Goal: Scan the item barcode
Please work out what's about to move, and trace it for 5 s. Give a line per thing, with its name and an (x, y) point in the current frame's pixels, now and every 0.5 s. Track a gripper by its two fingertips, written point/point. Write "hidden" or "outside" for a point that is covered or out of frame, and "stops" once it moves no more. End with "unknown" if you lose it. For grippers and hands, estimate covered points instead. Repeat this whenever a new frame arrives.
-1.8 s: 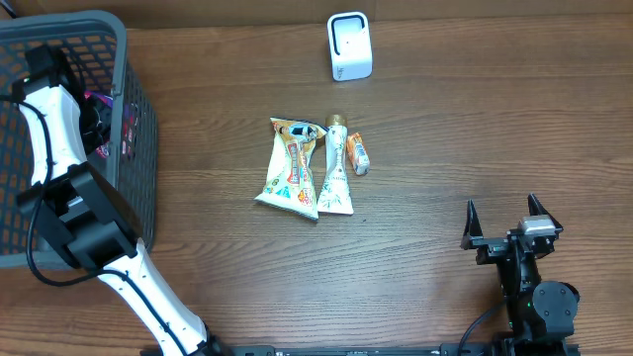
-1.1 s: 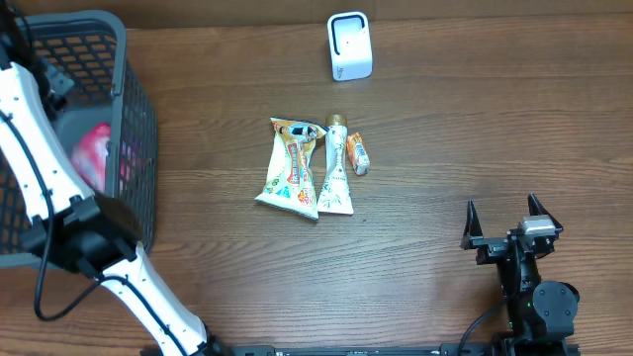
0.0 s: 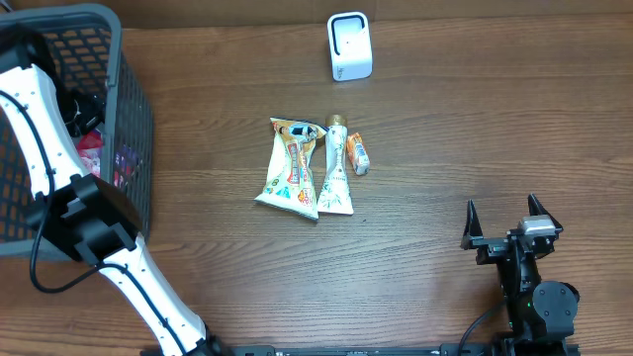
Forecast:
pink and purple packet: (105, 160) (101, 154) (98, 148) (97, 146) (98, 145) (68, 128) (53, 105) (94, 54) (346, 99) (404, 156) (399, 168)
grey plastic basket: (62, 132) (62, 124) (61, 116) stops
robot's left gripper: (68, 163)/(106, 130) (78, 162)/(118, 133) (39, 173)/(77, 136) (59, 181)/(91, 144) (100, 176)/(122, 150) (97, 169)/(97, 169) (23, 117)/(23, 117) (115, 86)/(115, 86) (332, 118)/(333, 118) (382, 156)/(400, 156) (334, 109)/(379, 105)

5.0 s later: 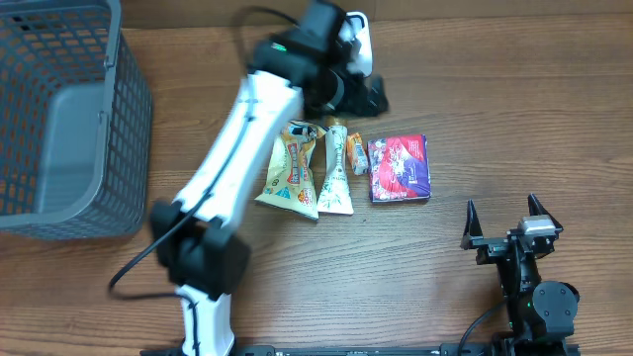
robot's left gripper: (334, 109)/(379, 105) (106, 128)/(154, 97) (20, 175)/(20, 175) (40, 201)/(41, 201) (41, 216)/(41, 216) (40, 217)/(40, 216) (39, 212)/(41, 207) (147, 183)/(184, 162) (141, 137)/(199, 127) (149, 109)/(211, 93) (193, 121)/(247, 110)

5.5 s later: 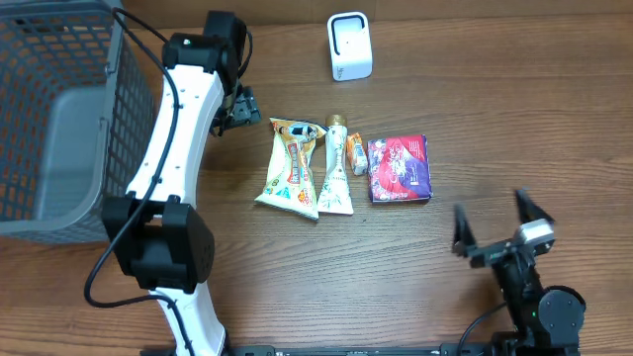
pink and purple packet: (399, 168) (399, 168) (399, 168) (399, 168) (399, 168) (399, 168) (399, 168) (401, 166) (405, 161) (405, 152) (409, 143)
robot's right gripper: (456, 206)/(511, 189) (436, 236)/(482, 193) (432, 167)/(459, 145) (367, 190)/(402, 184) (357, 182)/(399, 172) (362, 202)/(400, 187) (352, 186)/(386, 171) (362, 200)/(386, 186) (391, 182)/(397, 180) (389, 155)/(389, 155) (417, 134)/(417, 134)

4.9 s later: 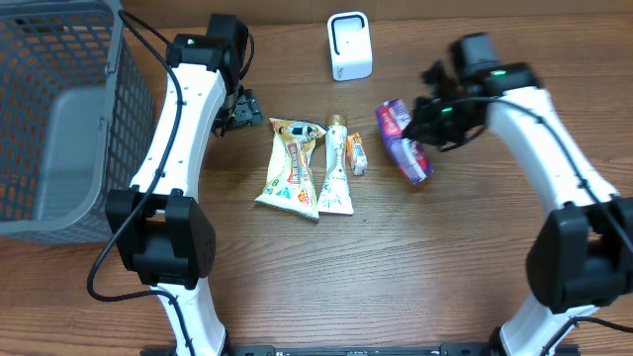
pink and purple packet: (404, 141) (433, 151) (447, 157) (447, 157) (445, 156) (434, 152) (423, 148) stops
robot's right gripper: (406, 136)/(406, 136) (453, 152)/(453, 152) (482, 136)/(514, 160) (478, 140)/(513, 163) (430, 149)/(462, 167) (418, 139)/(451, 156) (448, 121)/(485, 142) (481, 120)/(517, 146) (495, 122)/(529, 151) (449, 119)/(485, 142) (446, 121)/(482, 143)

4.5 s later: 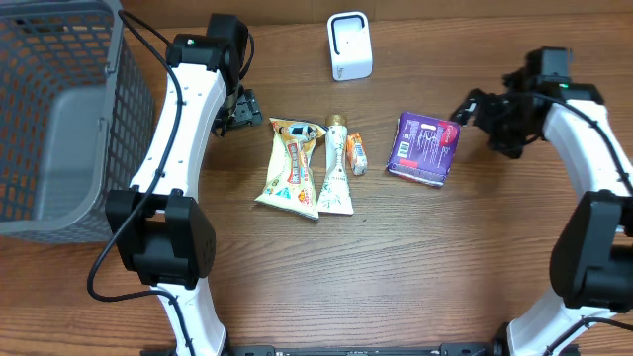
robot's right gripper: (449, 119)/(485, 142) (446, 121)/(482, 143) (489, 100)/(524, 129) (495, 98)/(530, 127) (509, 92)/(548, 120) (508, 91)/(547, 119) (487, 95)/(515, 111) (514, 92)/(545, 116) (463, 119)/(493, 138) (409, 135)/(436, 146) (425, 116)/(460, 131)

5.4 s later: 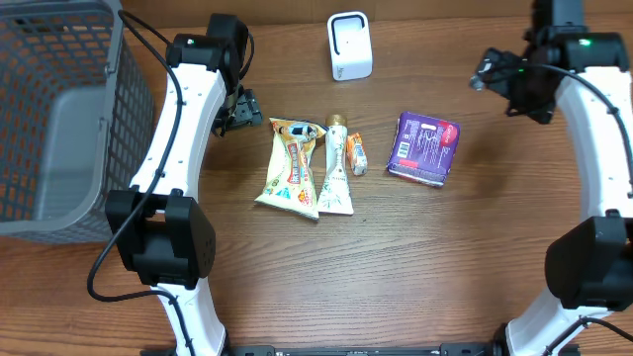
pink and purple packet: (423, 148) (423, 148) (423, 148) (423, 148) (423, 148) (423, 148) (423, 148) (428, 150) (454, 153) (501, 169) (510, 173)
robot's right gripper: (479, 84)/(524, 108) (532, 77)/(578, 105) (530, 75)/(573, 105) (472, 100)/(511, 125) (455, 97)/(496, 117) (464, 120)/(499, 145) (443, 143)/(468, 162) (438, 151)/(448, 159) (476, 150)/(476, 150) (473, 137)/(473, 137) (495, 128)/(537, 143)

